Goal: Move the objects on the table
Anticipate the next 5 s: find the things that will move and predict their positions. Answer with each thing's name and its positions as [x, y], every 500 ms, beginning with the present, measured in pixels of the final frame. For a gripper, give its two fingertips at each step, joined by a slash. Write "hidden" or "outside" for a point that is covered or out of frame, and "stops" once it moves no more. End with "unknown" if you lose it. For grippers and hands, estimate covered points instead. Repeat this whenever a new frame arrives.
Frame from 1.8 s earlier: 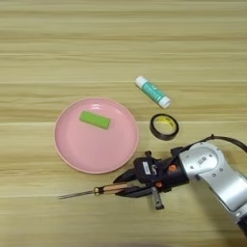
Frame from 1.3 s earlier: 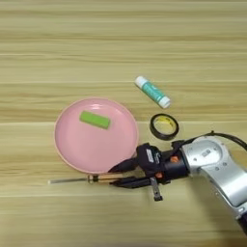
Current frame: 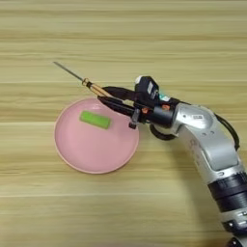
screwdriver with yellow handle: [89, 84] [88, 105] [90, 123] [93, 135] [96, 136] stops
black robot gripper: [98, 97]/[102, 88] [99, 116]/[102, 107] [103, 132]/[105, 122] [106, 143]/[108, 134] [107, 146]/[109, 133] [106, 147]/[111, 126] [105, 146]/[113, 117] [103, 136]/[114, 104] [100, 117]/[115, 87] [102, 97]/[122, 72] [113, 76]/[139, 60]

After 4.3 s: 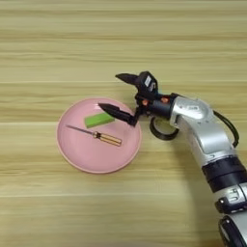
teal and white glue stick: [153, 92] [153, 92] [153, 92] [153, 92] [153, 92] [153, 92] [153, 91] [154, 90] [153, 81] [147, 65] [131, 58]
black robot gripper: [98, 104]/[116, 76] [109, 83]/[133, 64] [120, 63]/[151, 52] [130, 75]/[158, 66] [136, 86]/[162, 77] [136, 90]/[163, 79] [142, 88]/[158, 81] [145, 88]/[156, 82] [145, 80]/[156, 75] [138, 65]/[150, 59] [121, 58]/[134, 51]

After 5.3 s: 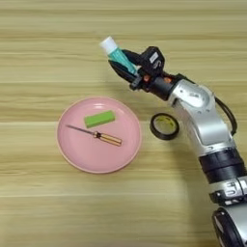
teal and white glue stick: [121, 59] [114, 84] [108, 107] [105, 123] [102, 138] [100, 149] stops
black robot gripper: [108, 60]/[121, 50] [102, 89]/[112, 74] [97, 114]/[103, 96] [95, 130]/[100, 113] [94, 147]/[97, 129] [93, 157]/[94, 140] [92, 158]/[93, 138] [90, 155]/[92, 128] [87, 152]/[91, 117] [89, 104]/[105, 74] [104, 55]/[131, 36]

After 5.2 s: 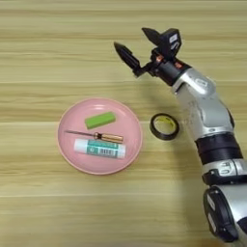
black robot gripper: [114, 42]/[142, 28] [135, 47]/[160, 30] [146, 69]/[165, 47] [150, 98]/[163, 73] [152, 118]/[163, 91] [155, 129]/[162, 100] [155, 133]/[161, 103] [154, 136]/[160, 106] [154, 139]/[160, 108] [155, 141]/[161, 111] [156, 140]/[160, 114]

